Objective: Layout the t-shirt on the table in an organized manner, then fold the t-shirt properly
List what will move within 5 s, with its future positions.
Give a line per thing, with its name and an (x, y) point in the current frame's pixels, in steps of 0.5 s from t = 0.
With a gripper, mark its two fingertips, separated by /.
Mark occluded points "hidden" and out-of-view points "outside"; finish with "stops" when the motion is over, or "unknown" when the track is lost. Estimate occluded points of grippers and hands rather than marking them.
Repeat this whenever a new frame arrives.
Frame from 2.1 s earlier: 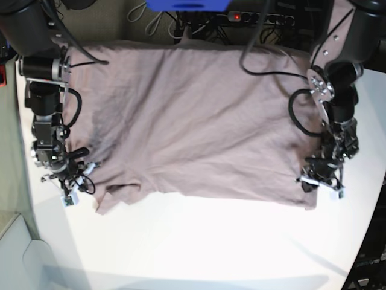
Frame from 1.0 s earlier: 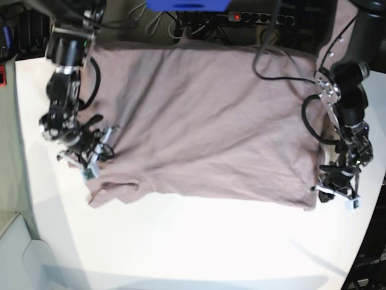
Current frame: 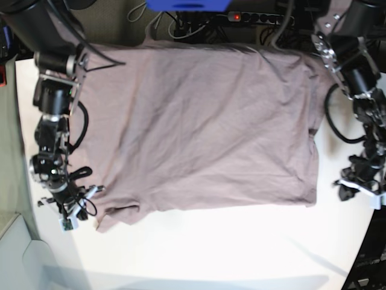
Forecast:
mauve t-shirt: (193, 124) (192, 125) (191, 125) (191, 125) (191, 125) (200, 128) (213, 131) (213, 133) (208, 135) (207, 137) (203, 142)
robot's left gripper: (340, 198)/(336, 199) (291, 183)/(287, 184) (320, 206)/(317, 208) (312, 206)/(309, 207) (312, 161)/(312, 161) (309, 173)/(309, 173) (334, 177)/(334, 177) (358, 164)/(358, 164) (339, 137)/(339, 137) (335, 136)/(335, 136) (317, 180)/(316, 180)
robot's right gripper: (86, 219)/(85, 219) (91, 168)/(91, 168) (96, 132)/(95, 132) (94, 133)/(93, 133) (96, 139)/(95, 139) (96, 139)/(95, 139) (101, 139)/(100, 139) (102, 170)/(102, 171) (92, 205)/(92, 206) (80, 196)/(79, 196) (104, 134)/(104, 134)

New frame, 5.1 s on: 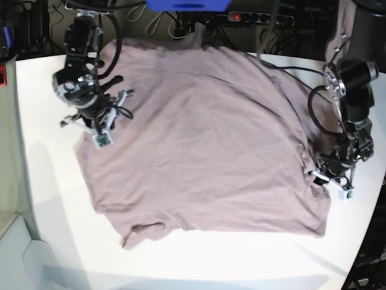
mauve t-shirt: (203, 143) (198, 153) (195, 161) (195, 161) (194, 161) (194, 161) (196, 159) (199, 156) (201, 153) stops
robot's left gripper: (316, 181)/(316, 181) (330, 164)/(330, 164) (337, 147)/(337, 147) (345, 109)/(345, 109) (342, 108)/(342, 108) (356, 118)/(356, 118) (323, 117)/(323, 117) (337, 107)/(337, 107) (346, 111)/(339, 111) (369, 96)/(354, 96) (358, 92)/(344, 93)
robot's right gripper: (112, 128)/(111, 128) (105, 156)/(105, 156) (98, 171)/(98, 172) (97, 165)/(96, 166) (113, 129)/(113, 129) (113, 119)/(112, 119) (111, 109)/(110, 109) (106, 104)/(105, 105) (107, 101)/(97, 107) (107, 95)/(97, 101) (107, 96)/(97, 102)

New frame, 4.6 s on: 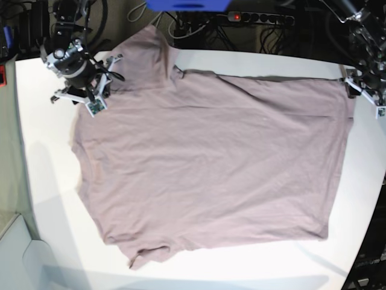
mauve t-shirt: (201, 153) (201, 153) (201, 153) (201, 153) (201, 153) (201, 153) (201, 154) (202, 155) (203, 161) (204, 176) (204, 180)
robot's left gripper: (364, 94)/(349, 94) (356, 93)/(344, 94) (349, 97)/(348, 97) (345, 102)/(345, 102) (346, 102)/(345, 102) (346, 101)/(345, 102) (346, 102)/(345, 102) (354, 112)/(353, 112) (363, 131)/(362, 131) (360, 144)/(359, 144) (358, 155)/(357, 155)
robot's right gripper: (108, 96)/(97, 102) (106, 96)/(96, 102) (104, 72)/(90, 79) (120, 60)/(100, 69) (126, 59)/(106, 67) (132, 60)/(113, 66) (119, 62)/(118, 63) (111, 87)/(110, 87) (107, 115)/(107, 115) (95, 138)/(94, 138) (99, 155)/(98, 155)

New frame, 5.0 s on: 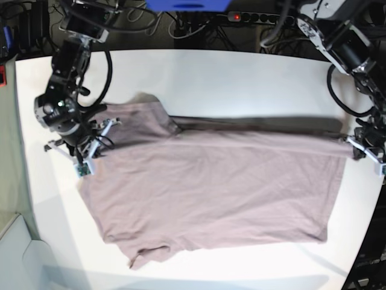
mauve t-shirt: (204, 180) (204, 183) (204, 186) (205, 188) stops
robot's left gripper: (358, 155)/(357, 155) (351, 159)/(350, 159) (351, 174)/(350, 174) (352, 182)/(351, 182) (347, 182)/(346, 182) (349, 187)/(344, 188) (361, 170)/(345, 175) (349, 157)/(334, 162) (348, 152)/(332, 156) (339, 159)/(323, 162) (350, 159)/(335, 162)
robot's right gripper: (99, 155)/(98, 155) (103, 164)/(102, 164) (102, 174)/(101, 174) (105, 174)/(104, 174) (105, 178)/(104, 178) (105, 172)/(104, 172) (102, 169)/(101, 170) (104, 160)/(97, 162) stops

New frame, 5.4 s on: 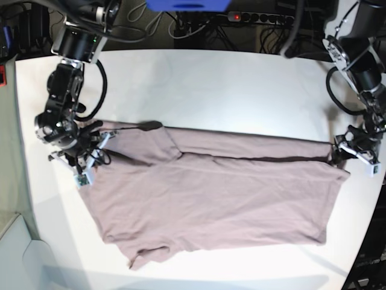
mauve t-shirt: (205, 189) (205, 189) (205, 189) (205, 189) (205, 189) (206, 179) (208, 151) (211, 134) (213, 130) (216, 128) (218, 127)
robot's left gripper: (349, 157)/(333, 161) (339, 158)/(337, 158) (338, 158)/(337, 158) (339, 157)/(338, 158) (339, 157)/(338, 157) (346, 148)/(345, 148) (352, 115)/(350, 115) (358, 95)/(357, 95) (364, 91)/(351, 92) (365, 92)/(352, 92) (381, 84)/(360, 88)
robot's right gripper: (103, 162)/(96, 164) (103, 161)/(95, 164) (102, 157)/(78, 164) (93, 132)/(71, 138) (92, 129)/(81, 132) (83, 119)/(81, 119) (71, 100)/(69, 101) (73, 73)/(72, 74) (74, 71)/(67, 74) (73, 68)/(59, 74) (43, 99)/(28, 103)

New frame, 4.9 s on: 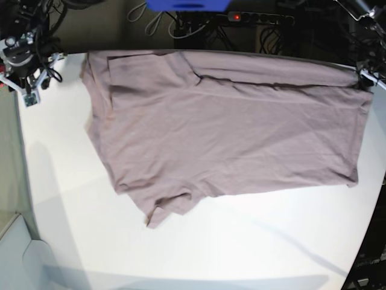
mauve t-shirt: (218, 127) (218, 127) (218, 127) (218, 127) (217, 127) (216, 126) (215, 126) (213, 123) (210, 121) (208, 116) (208, 112)
robot's left gripper: (380, 84)/(361, 87) (378, 91)/(356, 95) (383, 92)/(362, 98) outside/(370, 105) outside (368, 178)/(348, 184) (357, 171)/(336, 179) (347, 171)/(329, 176) (333, 175)/(332, 176) (326, 173)/(325, 173) (341, 172)/(340, 172)
robot's right gripper: (45, 89)/(30, 93) (65, 161)/(49, 166) (118, 184)/(102, 189) (127, 179)/(114, 182) (113, 179)/(113, 179) (112, 173)/(111, 173) (110, 170)/(109, 170) (110, 169)/(109, 170) (102, 167)/(102, 167) (88, 161)/(87, 162) (82, 153)/(80, 153)

